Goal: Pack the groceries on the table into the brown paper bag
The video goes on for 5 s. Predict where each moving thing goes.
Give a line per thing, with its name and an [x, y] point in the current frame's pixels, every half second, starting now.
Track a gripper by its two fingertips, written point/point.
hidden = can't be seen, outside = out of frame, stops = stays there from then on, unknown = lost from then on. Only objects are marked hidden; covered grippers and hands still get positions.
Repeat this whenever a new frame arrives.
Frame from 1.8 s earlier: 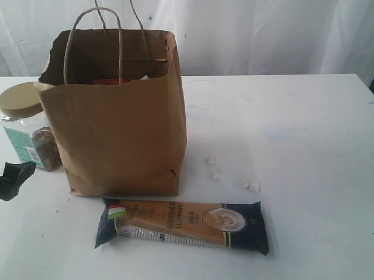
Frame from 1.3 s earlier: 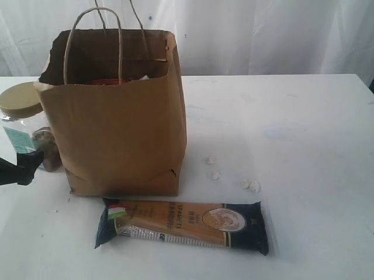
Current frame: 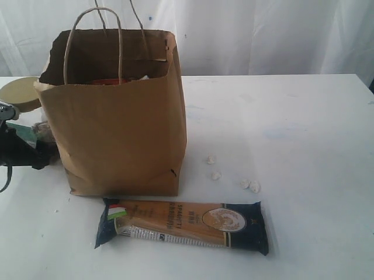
clear jar with gold lid: [32, 121] [17, 119] hidden hidden [124, 14] [118, 21] [110, 30] [105, 36] stops
robot's left gripper: [50, 103]/[83, 112] [25, 104]/[63, 104] outside/[12, 73] outside outside outside/[138, 6] outside [97, 16]/[106, 30] [96, 15]/[105, 33] [96, 16]/[106, 32] [96, 20]/[106, 27]

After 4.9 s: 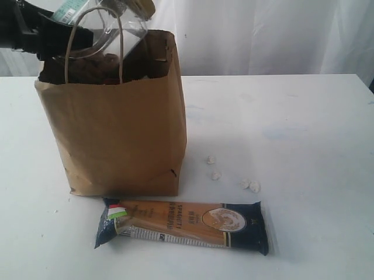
clear jar with gold lid: [103, 37] [103, 45] [103, 80] stops
robot's left gripper: [96, 19]/[106, 29] [96, 17]/[106, 22] [96, 16]/[106, 21] outside outside outside outside outside outside outside outside

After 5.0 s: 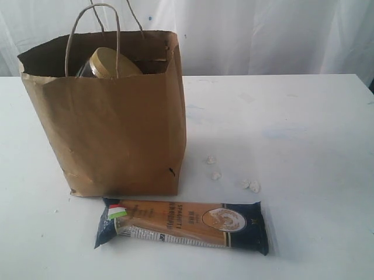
robot's right gripper: outside outside outside outside outside outside [278, 124]/[278, 124] [218, 144]/[226, 140] [199, 154]/[212, 147] [199, 165]/[211, 157] [208, 162]/[210, 160]

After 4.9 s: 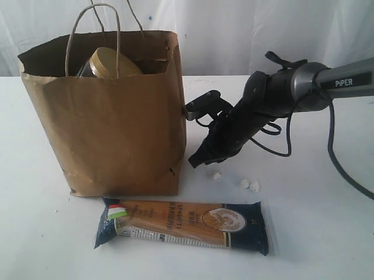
small white lump: hidden hidden [229, 123] [187, 71] [154, 38] hidden hidden hidden hidden hidden hidden
robot's right gripper: [205, 162]/[208, 160] [223, 176]/[225, 175] [236, 157]/[239, 156] outside [156, 40]/[157, 40] [153, 41]/[160, 41] [159, 27]/[168, 28] [194, 30]/[200, 27] [239, 108]/[239, 108] [229, 153]/[232, 151] [209, 166]/[222, 157]

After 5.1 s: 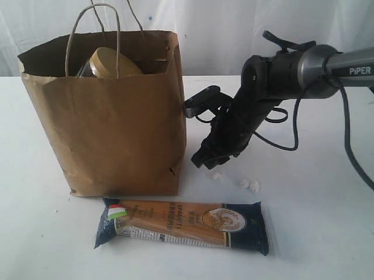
small white lump: [216, 175] hidden hidden [148, 41] hidden hidden hidden hidden hidden hidden hidden
robot's right gripper: [206, 167]/[219, 158] [207, 179]/[218, 171] [215, 184]/[220, 181] [180, 105]/[185, 105] [148, 8]/[153, 9] [146, 31]/[157, 35] outside [263, 133]/[263, 133] [249, 176]/[261, 169] [236, 183]/[250, 176] [242, 189]/[248, 185]

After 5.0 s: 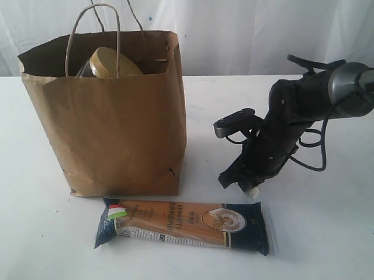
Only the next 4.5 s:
robot's right gripper: [242, 189]/[248, 185] [208, 192]/[213, 189] [163, 154]/[168, 151] outside [145, 54]/[150, 52] [142, 57]/[152, 53] [152, 10]/[163, 4] [236, 77]/[241, 66] [304, 163]/[312, 158] [257, 184]/[275, 178]

